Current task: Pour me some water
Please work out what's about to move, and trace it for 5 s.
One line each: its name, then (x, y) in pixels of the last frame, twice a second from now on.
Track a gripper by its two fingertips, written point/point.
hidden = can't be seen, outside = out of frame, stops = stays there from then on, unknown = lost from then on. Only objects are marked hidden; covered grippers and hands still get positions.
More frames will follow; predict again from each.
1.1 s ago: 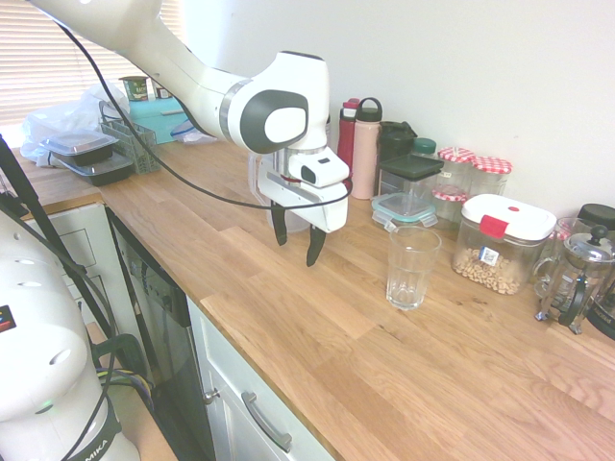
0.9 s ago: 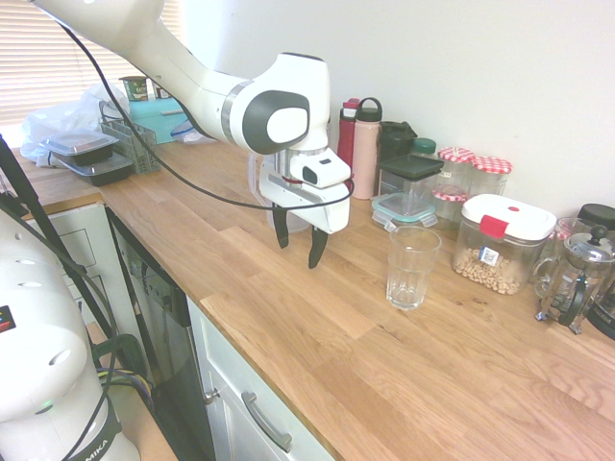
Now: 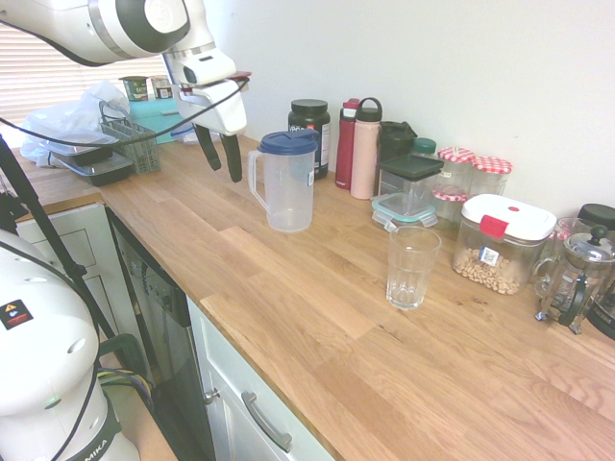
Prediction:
clear plastic pitcher with blue lid: (286, 180) (286, 180) (286, 180) (286, 180) (288, 178) (292, 174) (301, 170) (335, 207) (402, 258) (424, 273) (440, 266)
gripper: (237, 173)/(217, 163) (242, 173)/(227, 162) (261, 174)/(247, 163) (265, 173)/(255, 165) (262, 168)/(258, 165) (263, 155)/(262, 154) (277, 148)/(275, 147) (314, 181)/(310, 180) (391, 228)/(385, 226) (418, 226)/(413, 225) (440, 213)/(434, 213)

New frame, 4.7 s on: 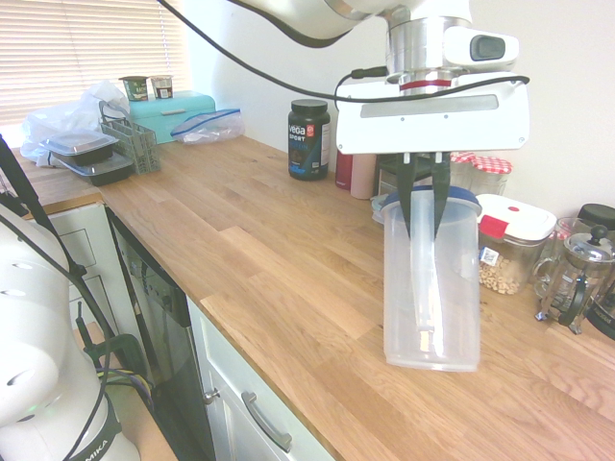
clear plastic pitcher with blue lid: (431, 278) (445, 261) (446, 267) (456, 264) (477, 259) (429, 260) (316, 210) (291, 195) (280, 185) stops
gripper: (429, 228)/(424, 228) (438, 207)/(432, 207) (437, 212)/(432, 212) (449, 211)/(444, 211) (461, 230)/(456, 229) (401, 228)/(397, 226) (281, 193)/(278, 192) (228, 149)/(226, 148) (240, 153)/(238, 152) (249, 168)/(247, 167) (254, 169)/(253, 168)

